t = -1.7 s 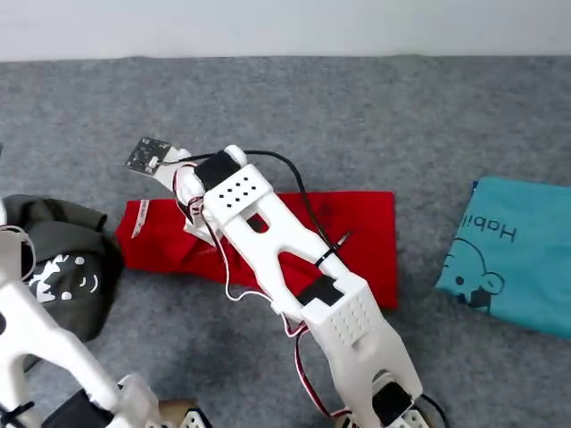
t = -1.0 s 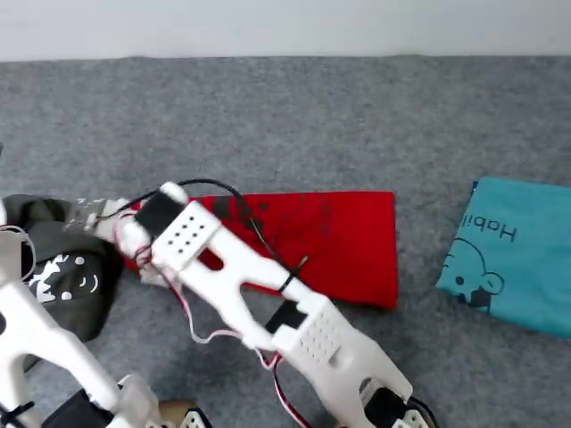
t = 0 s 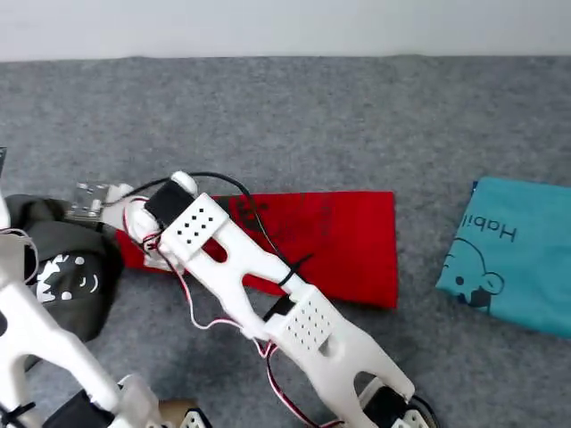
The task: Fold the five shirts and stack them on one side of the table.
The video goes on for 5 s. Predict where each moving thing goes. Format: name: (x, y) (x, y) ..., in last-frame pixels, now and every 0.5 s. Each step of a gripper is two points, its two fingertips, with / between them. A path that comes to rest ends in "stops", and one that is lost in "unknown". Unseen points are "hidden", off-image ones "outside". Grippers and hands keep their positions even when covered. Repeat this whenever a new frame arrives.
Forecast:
right gripper: (180, 265)/(183, 258) (185, 266)/(188, 259) (189, 268)/(193, 261) (193, 267)/(198, 260) (197, 265)/(203, 258) (202, 263)/(208, 257) (237, 254)/(244, 249) (216, 254)/(222, 248) (205, 293)/(212, 287) (208, 294)/(215, 288) (217, 275)/(224, 269)

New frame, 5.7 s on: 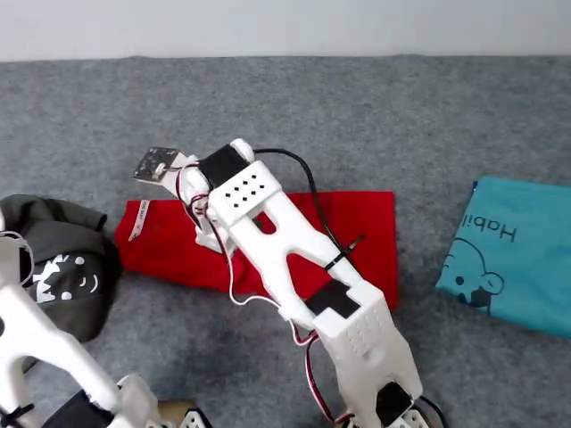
red shirt: (263, 245) (263, 245) (263, 245) (263, 245) (263, 245) (264, 245) (267, 246) (263, 245) (260, 245) (251, 244) (231, 242)
left gripper: (10, 282)/(19, 282) (12, 284)/(21, 284) (15, 287)/(24, 287) (17, 289)/(26, 289) (17, 289)/(26, 289) (18, 290)/(27, 290) (18, 290)/(27, 290) (29, 286)/(38, 286) (40, 282)/(48, 282) (40, 282)/(49, 282) (14, 290)/(23, 290)
right gripper: (230, 248)/(237, 243) (268, 240)/(282, 234) (305, 233)/(326, 225) (339, 231)/(366, 222) (362, 243)/(393, 237) (377, 240)/(387, 237) (366, 243)/(373, 239) (336, 240)/(343, 235) (306, 237)/(313, 232) (271, 236)/(278, 231) (225, 240)/(231, 234)

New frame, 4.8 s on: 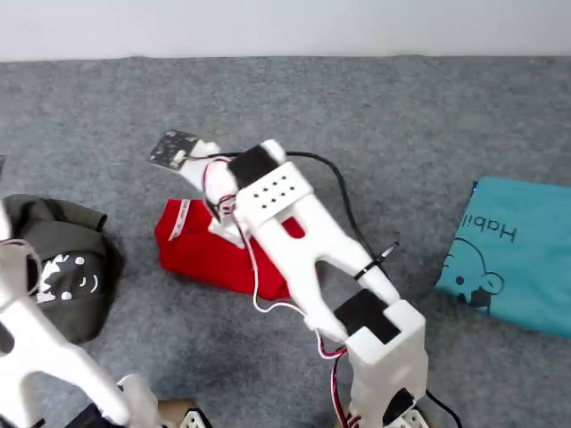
red shirt: (235, 243) (226, 242) (225, 242) (226, 242) (224, 244) stops
left gripper: (18, 289)/(27, 289) (9, 292)/(18, 292) (9, 292)/(18, 292) (9, 292)/(18, 292) (9, 292)/(18, 292) (6, 294)/(15, 294) outside (2, 302)/(10, 302) stops
right gripper: (242, 242)/(248, 236) (207, 238)/(212, 232) (190, 236)/(195, 230) (259, 227)/(272, 217) (207, 272)/(217, 263) (214, 251)/(222, 243) (234, 232)/(242, 225) (269, 233)/(277, 226) (286, 227)/(296, 220) (282, 227)/(295, 218) (275, 245)/(290, 235)

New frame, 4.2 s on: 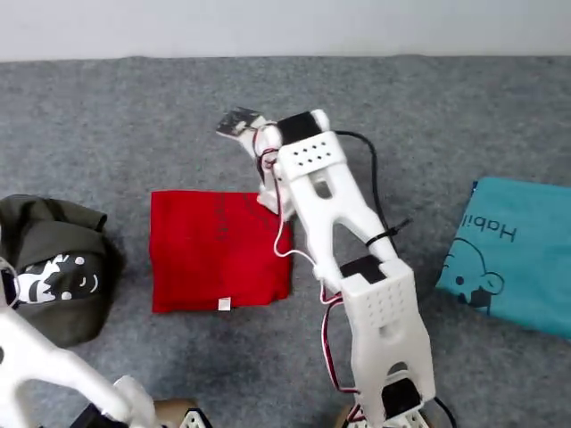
red shirt: (220, 250) (222, 249) (223, 247) (227, 250) (231, 254) (231, 254) (231, 254) (228, 254) stops
left gripper: (2, 300)/(11, 300) (2, 300)/(11, 300) (2, 300)/(11, 300) (2, 300)/(11, 300) (17, 294)/(26, 294) (77, 285)/(89, 286) (169, 287)/(188, 289) (169, 294)/(182, 297) (163, 281)/(174, 284) (131, 275)/(143, 277) (83, 280)/(94, 282)
right gripper: (285, 218)/(297, 210) (279, 236)/(293, 226) (272, 254)/(288, 243) (280, 285)/(294, 275) (280, 281)/(290, 273) (283, 250)/(299, 239) (343, 232)/(361, 222) (351, 236)/(370, 226) (345, 241)/(363, 231) (321, 253)/(340, 242) (288, 269)/(309, 256)

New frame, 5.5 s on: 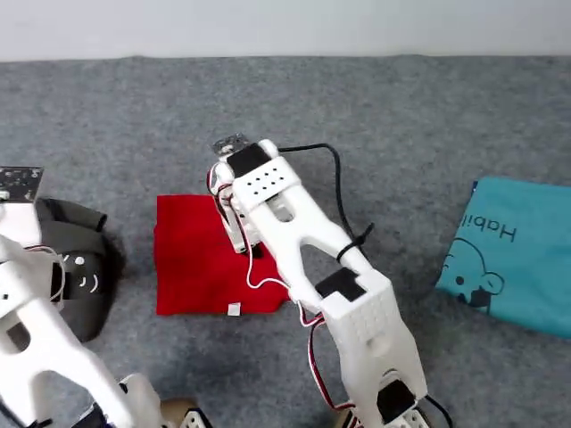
red shirt: (226, 253) (226, 253) (232, 254) (274, 248) (305, 226) (304, 215) (305, 211) stops
right gripper: (256, 258)/(279, 243) (254, 261)/(270, 250) (264, 260)/(272, 254) (313, 240)/(319, 234) (355, 202)/(357, 195) (352, 187)/(358, 178) (343, 183)/(356, 173) (334, 183)/(353, 176) (325, 188)/(349, 191) (318, 194)/(344, 204) (318, 200)/(334, 207)

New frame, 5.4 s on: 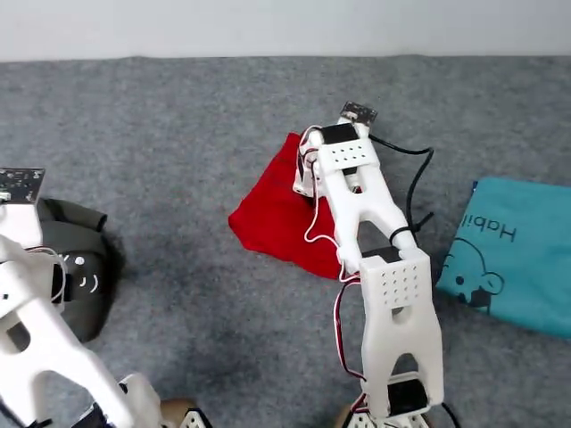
red shirt: (306, 208) (321, 201) (337, 194) (382, 187) (446, 191) (508, 215) (524, 245) stops
left gripper: (49, 294)/(59, 295) (49, 294)/(59, 295) (49, 294)/(59, 295) (49, 294)/(59, 295) (55, 291)/(65, 293) (71, 284)/(81, 286) stops
right gripper: (318, 205)/(327, 209) (329, 197)/(338, 199) (340, 188)/(349, 189) (381, 186)/(390, 186) (445, 195)/(453, 195) (513, 212)/(521, 214) (557, 235)/(565, 238) (553, 213)/(567, 218) (493, 258)/(507, 265) (528, 254)/(538, 260) (563, 250)/(569, 255)

